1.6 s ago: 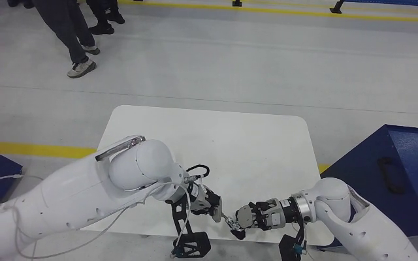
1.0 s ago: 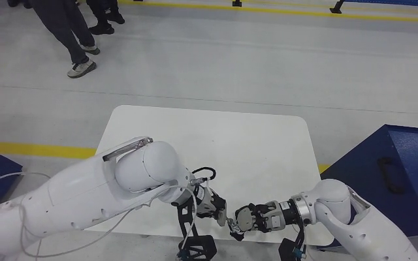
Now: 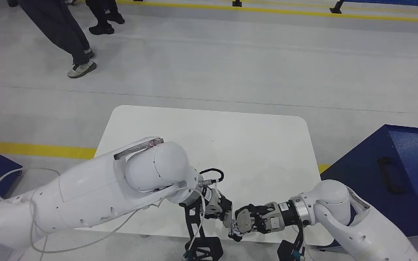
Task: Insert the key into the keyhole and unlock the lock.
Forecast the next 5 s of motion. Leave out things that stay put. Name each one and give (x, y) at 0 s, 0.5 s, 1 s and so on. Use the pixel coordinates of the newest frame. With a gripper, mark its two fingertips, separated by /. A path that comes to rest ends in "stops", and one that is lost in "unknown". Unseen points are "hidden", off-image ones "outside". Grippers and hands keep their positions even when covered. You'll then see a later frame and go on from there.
small silver key: (231, 221) (230, 220) (230, 213) (231, 205) (231, 205) (231, 205) (231, 205) (232, 205) (242, 204) (246, 205) (250, 206)
silver lock with black attachment: (236, 230) (236, 230) (239, 222) (244, 211) (245, 213) (250, 210) (253, 218) stops
robot's left gripper: (232, 219)/(232, 219) (231, 215)/(230, 215) (232, 213)/(232, 213) (233, 205)/(232, 205) (233, 205)/(232, 205) (233, 205)/(232, 205) (234, 206)/(233, 206) (235, 206)/(234, 206) (242, 201)/(241, 202) (246, 202)/(246, 202) (250, 203)/(250, 203)
robot's right gripper: (237, 227)/(236, 226) (237, 225)/(237, 224) (239, 216)/(238, 215) (247, 207)/(246, 206) (247, 207)/(246, 206) (254, 206)/(253, 206) (257, 208)/(256, 208) stops

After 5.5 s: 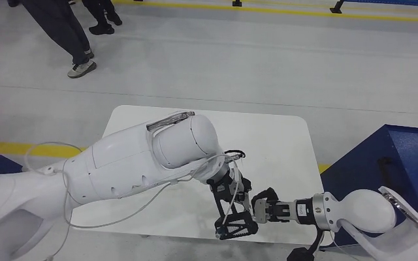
robot's left gripper: (247, 203)/(247, 204) (244, 206)/(243, 206) (244, 208)/(243, 208) (244, 208)/(243, 208) (241, 207)/(241, 208) (242, 208)/(241, 208) (243, 209)/(242, 209) (245, 212)/(244, 212) (245, 212)/(244, 212) (262, 203)/(227, 211) (269, 179)/(222, 199)

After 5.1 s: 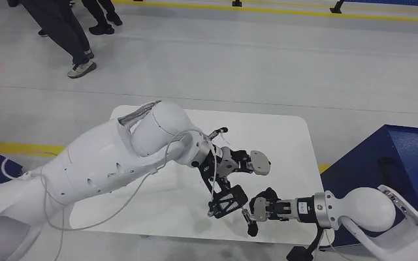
small silver key: (240, 204) (239, 202) (242, 186) (243, 185) (243, 186) (243, 187) (243, 188) (243, 188) (236, 192) (236, 191) (243, 180)
silver lock with black attachment: (251, 220) (250, 219) (250, 206) (250, 206) (251, 206) (251, 207) (251, 209) (251, 209) (252, 212) (251, 210) (257, 200)
robot's left gripper: (270, 166)/(229, 190) (260, 165)/(259, 166) (262, 168)/(261, 168) (259, 178)/(259, 178) (259, 182)/(259, 182) (260, 187)/(260, 188) (259, 180)/(259, 181) (253, 175)/(253, 175) (252, 179)/(251, 180) (252, 177)/(251, 177) (252, 153)/(244, 180)
robot's right gripper: (254, 210)/(254, 210) (253, 209)/(253, 208) (255, 197)/(254, 196) stops

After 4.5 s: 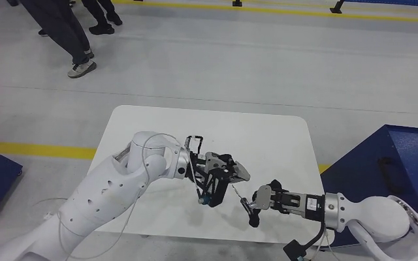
small silver key: (236, 191) (243, 180) (250, 170) (258, 164) (259, 156) (258, 158) (249, 173) (249, 169) (254, 160) (258, 154) (261, 149)
silver lock with black attachment: (251, 210) (257, 200) (263, 190) (266, 189) (267, 177) (268, 182) (261, 197) (261, 193) (266, 185) (268, 180) (271, 176)
robot's left gripper: (252, 177)/(251, 177) (252, 153)/(244, 180) (231, 108)/(241, 168) (223, 95)/(243, 157) (229, 110)/(251, 141) (231, 120)/(252, 125) (226, 113)/(245, 132) (224, 116)/(244, 138) (228, 132)/(254, 151) (243, 144)/(257, 153) (242, 149)/(257, 157)
robot's right gripper: (256, 197)/(255, 197) (256, 197)/(255, 197) (268, 176)/(267, 176) (274, 173)/(273, 173) (275, 166)/(275, 166) (292, 150)/(292, 150) (265, 184)/(265, 184) (266, 178)/(266, 178) (271, 172)/(271, 172) (270, 171)/(270, 171) (278, 161)/(278, 161)

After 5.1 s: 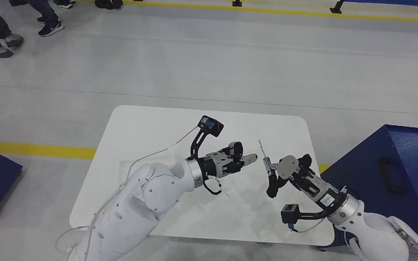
small silver key: (262, 148) (260, 153) (261, 155) (261, 155) (261, 155) (261, 154) (262, 155) (262, 157) (260, 160) (259, 163) (259, 165)
silver lock with black attachment: (272, 175) (271, 180) (270, 181) (270, 181) (270, 181) (270, 179) (270, 179) (268, 180) (267, 182) stops
robot's left gripper: (243, 148)/(258, 156) (237, 143)/(266, 161) (234, 151)/(272, 147) (242, 150)/(281, 144) (254, 148)/(268, 145) (263, 147)/(263, 147) (265, 148)/(266, 148) (265, 152)/(266, 152) (266, 157)/(266, 158) stops
robot's right gripper: (280, 159)/(279, 160) (277, 165)/(277, 165) (277, 165)/(277, 165) (277, 165)/(277, 165) (277, 165)/(277, 165) (277, 165)/(277, 165) (277, 165)/(277, 165) (276, 166)/(276, 166) (276, 167)/(276, 167) (272, 171)/(272, 171) (272, 171)/(272, 171)

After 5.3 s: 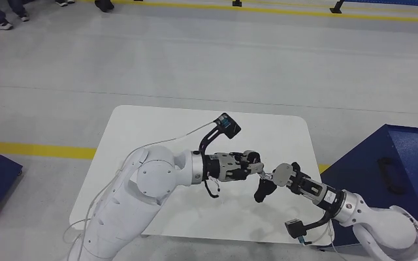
small silver key: (259, 168) (259, 177) (258, 176) (258, 174) (259, 173) (260, 177) (259, 183) (261, 179) (256, 171) (251, 166) (250, 165)
silver lock with black attachment: (266, 184) (269, 187) (269, 184) (270, 182) (271, 181) (273, 188) (283, 196) (278, 193) (268, 188) (267, 181) (267, 180)
robot's left gripper: (264, 165)/(264, 165) (263, 180)/(263, 181) (261, 179)/(261, 179) (261, 177)/(261, 178) (262, 175)/(262, 176) (263, 175)/(263, 176) (244, 140)/(261, 191) (242, 140)/(261, 192) (242, 140)/(261, 192) (240, 135)/(261, 185) (253, 135)/(258, 143)
robot's right gripper: (273, 170)/(273, 170) (273, 174)/(273, 173) (275, 174)/(275, 173) (275, 173)/(276, 173) (277, 172)/(277, 172) (277, 170)/(278, 170) (278, 168)/(279, 168) (278, 168)/(278, 167) (274, 158)/(275, 158) (270, 151)/(270, 150) (269, 150)/(269, 149)

